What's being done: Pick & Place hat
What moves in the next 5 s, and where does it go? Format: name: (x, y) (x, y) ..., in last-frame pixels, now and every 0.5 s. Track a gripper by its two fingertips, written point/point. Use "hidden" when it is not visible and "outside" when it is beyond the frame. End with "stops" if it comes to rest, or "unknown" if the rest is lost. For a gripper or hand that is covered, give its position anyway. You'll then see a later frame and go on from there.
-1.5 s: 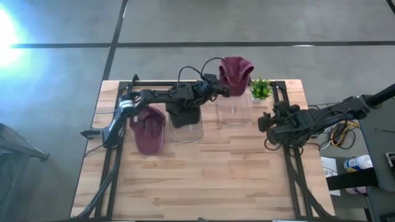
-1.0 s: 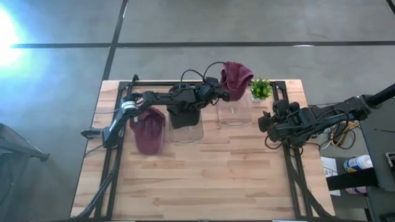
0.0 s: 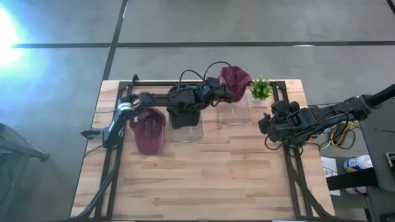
robot's left gripper: (220, 85)/(224, 86) (216, 92)/(219, 93) (216, 102)/(219, 104) (183, 131)/(185, 135) (160, 143)/(163, 145) (156, 137)/(159, 139) (154, 139)/(157, 142) (154, 143)/(160, 147) (157, 144)/(164, 148) (157, 138)/(164, 141) (155, 139)/(159, 141)
robot's right gripper: (264, 113)/(272, 109) (265, 113)/(273, 109) (266, 113)/(274, 108) (266, 116)/(273, 111) (263, 119)/(270, 113) (263, 119)/(270, 114) (263, 120)/(271, 115) (264, 124)/(271, 119) (259, 123)/(266, 118) stops

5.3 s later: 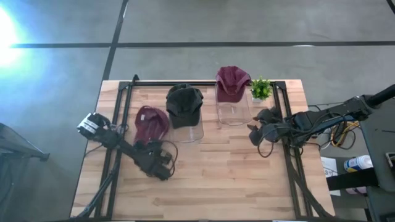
maroon baseball cap: (151, 128) (168, 160) (180, 175) (186, 173) (192, 175) (198, 177) (202, 178) (205, 179) (206, 179) (206, 178) (205, 177)
robot's left gripper: (157, 145)/(158, 146) (157, 186)/(157, 186) (175, 194)/(175, 194) (182, 183)/(182, 183) (189, 189)/(189, 189) (187, 191)/(187, 191) (197, 192)/(197, 192) (205, 189)/(205, 189) (202, 188)/(202, 188) stops
robot's right gripper: (248, 125)/(253, 119) (228, 147)/(232, 140) (223, 174)/(226, 166) (233, 170)/(236, 162) (233, 170)/(237, 162) (233, 169)/(239, 163) (218, 178)/(223, 172) (209, 187)/(212, 180) (206, 185)/(209, 178) (208, 183)/(210, 174) (216, 176)/(217, 167)

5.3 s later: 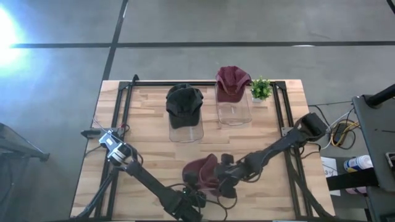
maroon baseball cap: (204, 176) (206, 176) (207, 176) (208, 176) (209, 175) (210, 175) (212, 178) (213, 176) (214, 173) (216, 169) (220, 169)
robot's left gripper: (200, 186)/(200, 187) (202, 186)/(202, 187) (203, 187)/(203, 187) (203, 187)/(203, 187) (205, 186)/(205, 187) (205, 186)/(205, 187) (207, 188)/(207, 189) (209, 187)/(209, 188) (210, 184)/(210, 185) (210, 181)/(210, 182) (214, 179)/(214, 180)
robot's right gripper: (218, 184)/(218, 175) (211, 188)/(210, 179) (213, 187)/(211, 178) (225, 183)/(222, 174) (218, 188)/(216, 178) (220, 187)/(218, 177) (218, 192)/(216, 182) (221, 191)/(218, 181) (224, 185)/(222, 175) (234, 185)/(232, 175) (239, 191)/(238, 181)

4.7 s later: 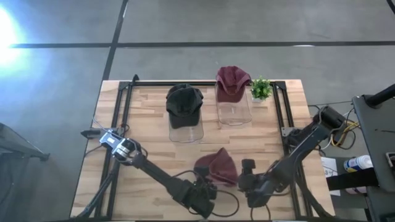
maroon baseball cap: (217, 168) (222, 170) (224, 170) (223, 170) (222, 168) (217, 160) (214, 150) (212, 143) (212, 143) (213, 142) (216, 142)
robot's left gripper: (212, 180)/(212, 181) (217, 182)/(217, 183) (219, 182)/(219, 183) (218, 182)/(218, 183) (218, 181)/(218, 181) (212, 173)/(212, 174) (207, 163)/(207, 164) (209, 159)/(209, 159) (206, 156)/(206, 156) stops
robot's right gripper: (238, 189)/(237, 179) (235, 194)/(234, 184) (236, 193)/(235, 183) (238, 191)/(237, 181) (243, 187)/(242, 176) (246, 180)/(250, 172) (237, 181)/(242, 179) (226, 168)/(229, 169) (230, 161)/(231, 164) (229, 156)/(229, 160) (230, 154)/(230, 159)

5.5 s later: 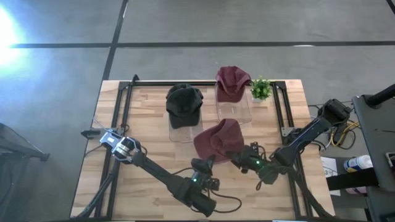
maroon baseball cap: (219, 142) (221, 142) (224, 141) (227, 140) (229, 140) (237, 137) (243, 125) (244, 109) (237, 99) (234, 96) (234, 96)
robot's left gripper: (215, 155)/(215, 155) (216, 156)/(216, 157) (218, 158)/(218, 159) (213, 165)/(214, 169) (197, 173)/(198, 177) (194, 175)/(195, 179) (201, 180)/(203, 185) (207, 180)/(209, 184) (217, 170)/(218, 174) (213, 156)/(214, 160) (207, 150)/(208, 154)
robot's right gripper: (225, 152)/(226, 156) (225, 151)/(226, 153) (227, 151)/(227, 151) (230, 149)/(230, 149) (231, 150)/(231, 150) (240, 143)/(240, 142) (248, 131)/(248, 131) (251, 113)/(252, 113) (246, 102)/(246, 102) (239, 95)/(239, 95) (240, 98)/(241, 98)

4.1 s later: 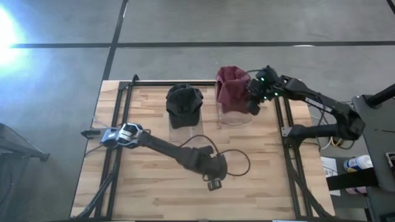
robot's left gripper: (217, 167)/(219, 172) (211, 155)/(212, 160) (205, 149)/(206, 153) (200, 146)/(202, 150) (203, 146)/(204, 149) (203, 140)/(205, 144) (204, 140)/(206, 143) (207, 143)/(209, 145) (214, 153)/(215, 157) (212, 161)/(212, 165) (187, 147)/(186, 150)
robot's right gripper: (245, 101)/(245, 101) (238, 96)/(238, 96) (240, 98)/(240, 98) (239, 98)/(240, 97) (240, 96)/(242, 93) (245, 93)/(248, 89) (249, 93)/(253, 87) (249, 100)/(253, 92) (256, 121)/(259, 114) (267, 141)/(262, 132) (261, 139)/(257, 131)

